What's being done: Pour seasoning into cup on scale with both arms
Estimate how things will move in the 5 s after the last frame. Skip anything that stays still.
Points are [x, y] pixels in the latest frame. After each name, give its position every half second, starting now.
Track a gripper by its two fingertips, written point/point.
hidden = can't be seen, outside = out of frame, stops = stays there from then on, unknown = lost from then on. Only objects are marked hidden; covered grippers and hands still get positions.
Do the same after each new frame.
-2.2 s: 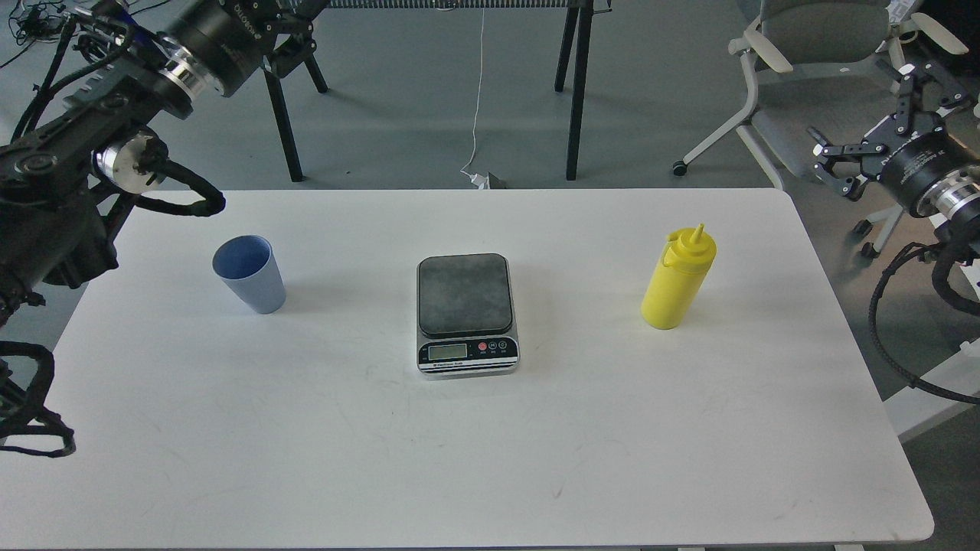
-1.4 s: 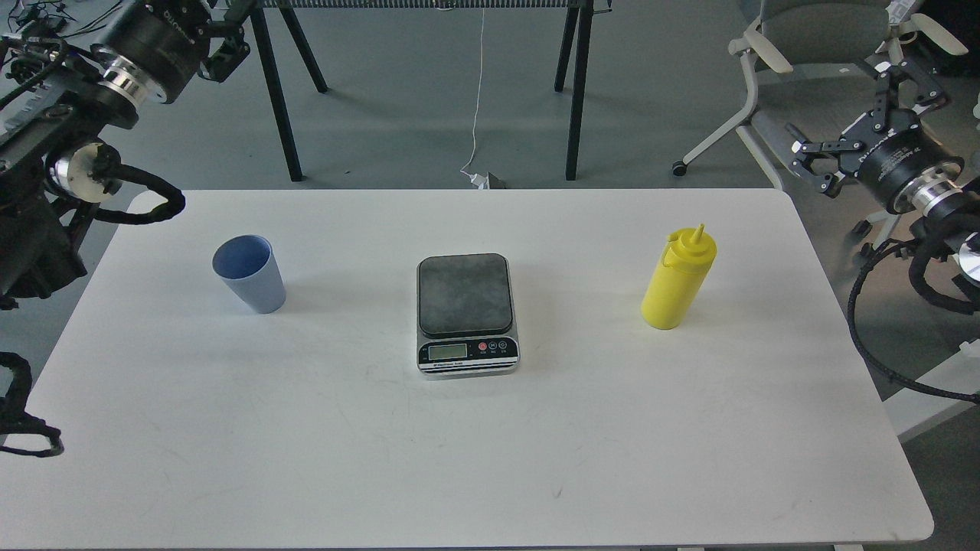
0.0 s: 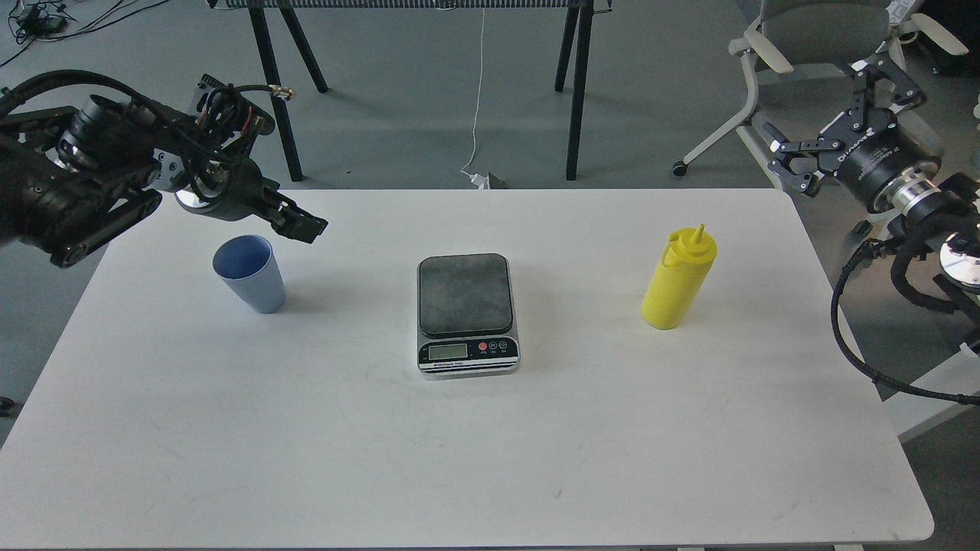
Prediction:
robot's left gripper: [331, 229]/[287, 194] [271, 231]/[228, 189] [267, 245]/[227, 202] [268, 267]/[228, 226] [243, 257]/[202, 215] [244, 265]/[204, 225] [252, 265]/[216, 228] [251, 263]/[219, 232] [257, 266]/[228, 238] [259, 268]/[234, 243] [250, 264]/[231, 245]
robot's right gripper: [837, 58]/[774, 118] [835, 62]/[772, 122] [836, 63]/[773, 122] [836, 65]/[773, 125] [835, 71]/[773, 130] [835, 72]/[773, 131] stops

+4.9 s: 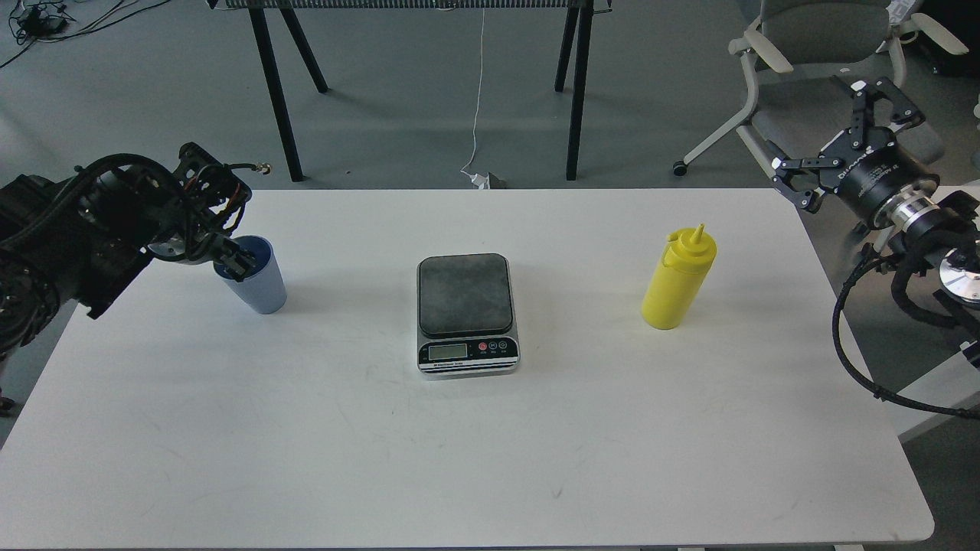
blue plastic cup: [250, 274] [250, 275] [252, 277] [253, 279] [255, 279] [257, 271] [255, 266] [258, 253] [339, 206] [415, 208] [437, 237]
robot's left gripper: [251, 262]/[231, 242] [249, 266]/[232, 251] [241, 263]/[235, 257] [238, 265]/[235, 263] [238, 266]/[236, 264] [241, 256]/[239, 254] [238, 250]/[236, 248] [241, 239]/[239, 237] [323, 185]/[320, 182] [425, 196]/[422, 193] [468, 234]/[465, 230]

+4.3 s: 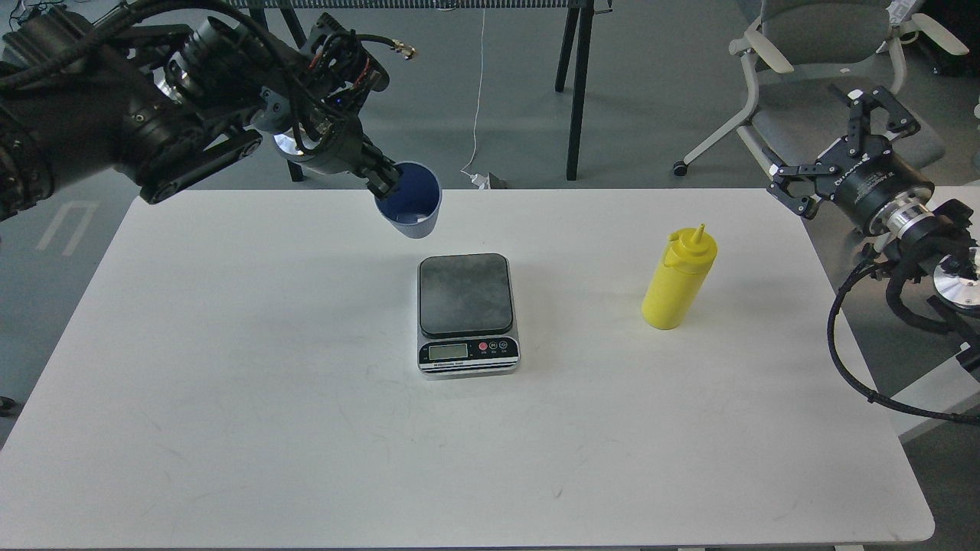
blue plastic cup: [409, 199] [431, 228] [452, 257] [470, 276] [469, 273] stops
robot's left gripper: [390, 179]/[388, 176] [462, 222]/[460, 218] [459, 259]/[456, 254] [458, 255]/[455, 250] [457, 254]/[452, 246] [464, 237]/[448, 216] [511, 152]/[466, 135] outside outside/[217, 3] outside/[198, 49] outside/[173, 60]
robot's right gripper: [833, 88]/[772, 144] [836, 87]/[774, 143] [837, 87]/[775, 143] [837, 92]/[775, 148] [837, 93]/[776, 148] [836, 92]/[774, 148] [870, 66]/[800, 121] outside/[899, 111] outside/[912, 212] [835, 312]/[773, 342] [748, 310]/[691, 336]

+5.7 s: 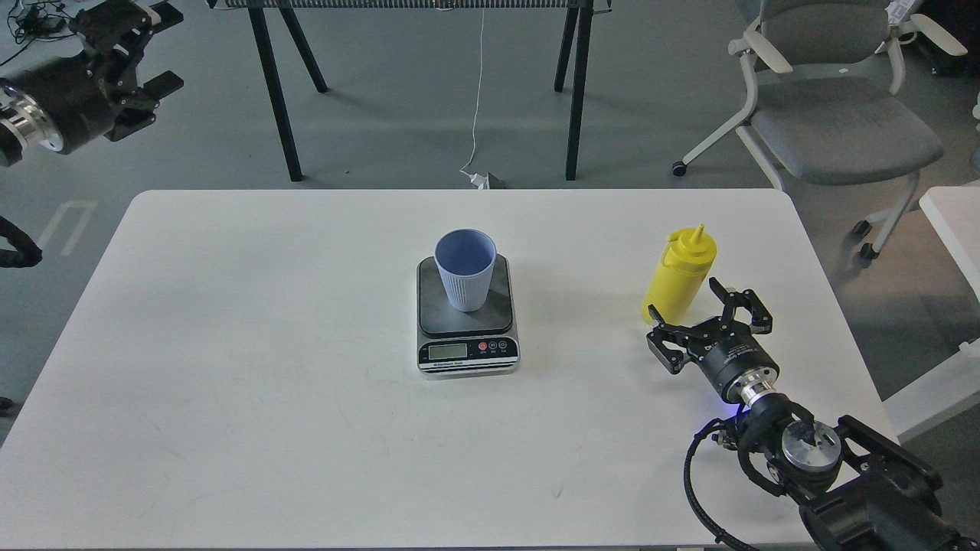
yellow squeeze bottle: [678, 279] [677, 277] [675, 274] [676, 272] [671, 269] [706, 120] [662, 9] [572, 46] [504, 98] [495, 104] [511, 98]
robot's left gripper: [178, 16]/[179, 76] [160, 32]/[160, 91] [148, 30]/[150, 90] [146, 36]/[147, 95] [114, 36]/[116, 96] [116, 33]/[120, 94] [111, 24]/[122, 89] [117, 26]/[128, 90] [127, 35]/[139, 99] stops
robot's right gripper: [714, 281]/[658, 305] [702, 270]/[646, 292] [708, 260]/[652, 281] [683, 263]/[663, 270] [672, 262]/[663, 266] [711, 112]/[700, 118] outside [572, 28]/[573, 40] [484, 97]/[492, 104] [479, 103]/[488, 108] [503, 94]/[513, 98]

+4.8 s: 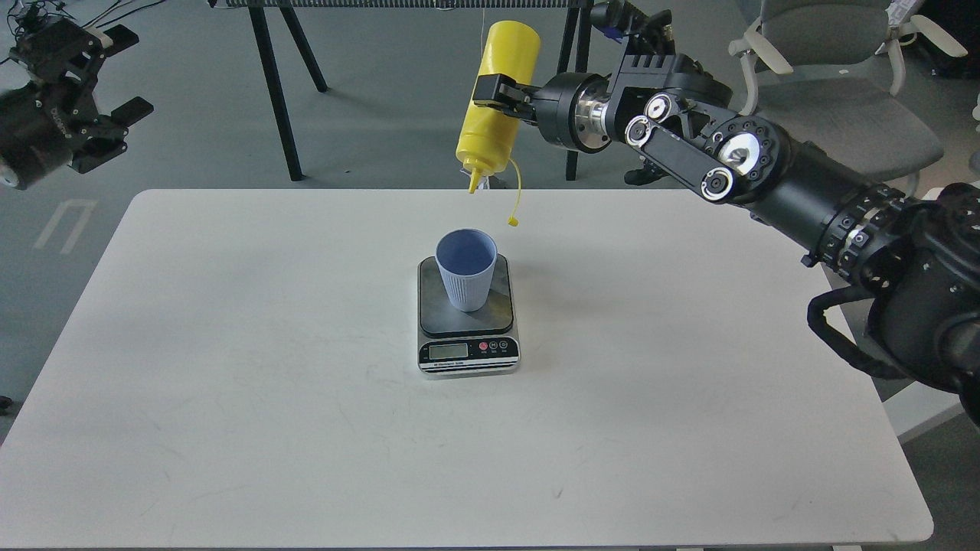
yellow squeeze bottle: [498, 101] [535, 95] [537, 110] [527, 125] [517, 140] [517, 152] [511, 87] hidden [923, 3] [852, 134] [743, 230]
robot's left gripper: [132, 37]/[146, 101] [130, 35]/[146, 99] [136, 43]/[151, 107] [140, 51]/[155, 114] [147, 52]/[162, 115] [148, 55]/[163, 118] [146, 58]/[162, 120] [133, 58]/[148, 121] [137, 76]/[150, 137] [143, 88]/[154, 147] [155, 94]/[164, 152]
robot's right gripper: [489, 98]/[498, 102] [526, 91]/[535, 95] [524, 103]/[532, 109] [507, 118]/[515, 123] [506, 136]/[514, 141] [508, 147]/[516, 153] [501, 98]/[508, 106] outside outside [872, 158]/[858, 160] [743, 223]/[732, 224]

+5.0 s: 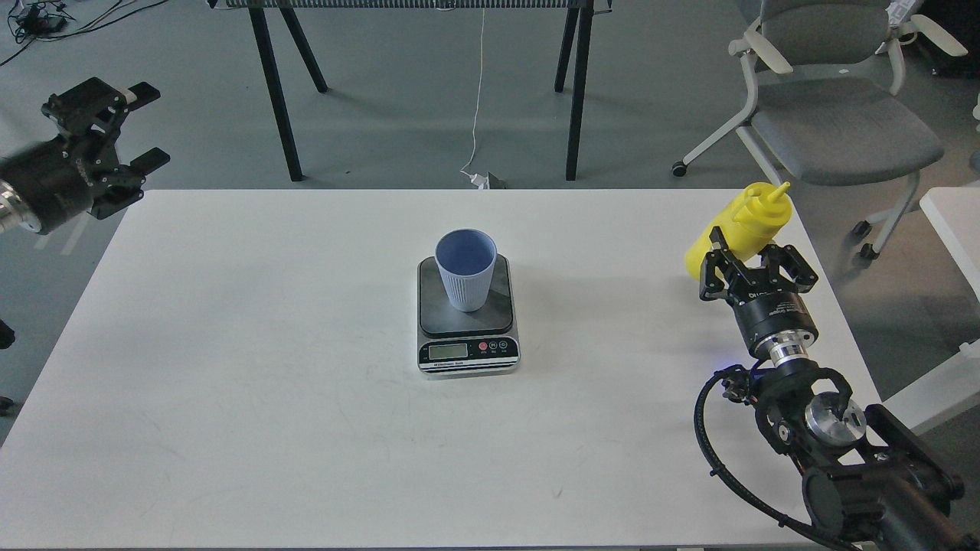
yellow squeeze bottle: [740, 231] [735, 267] [724, 285] [713, 288] [706, 293] stops
robot's left gripper: [155, 94]/[164, 152] [159, 95]/[168, 153] [158, 95]/[167, 153] [159, 95]/[168, 153] [157, 95]/[166, 153] [159, 94]/[168, 153] [160, 96]/[169, 154] [174, 95]/[183, 153] [221, 50]/[234, 112] outside/[281, 20] outside/[261, 57]
robot's right gripper: [742, 225]/[731, 225] [737, 268]/[725, 268] [729, 280]/[710, 282] [742, 282]/[688, 289] [742, 284]/[682, 293] [729, 305]/[669, 316] [778, 327]/[714, 338] [970, 288]/[884, 313] outside outside/[914, 5] outside/[847, 33]

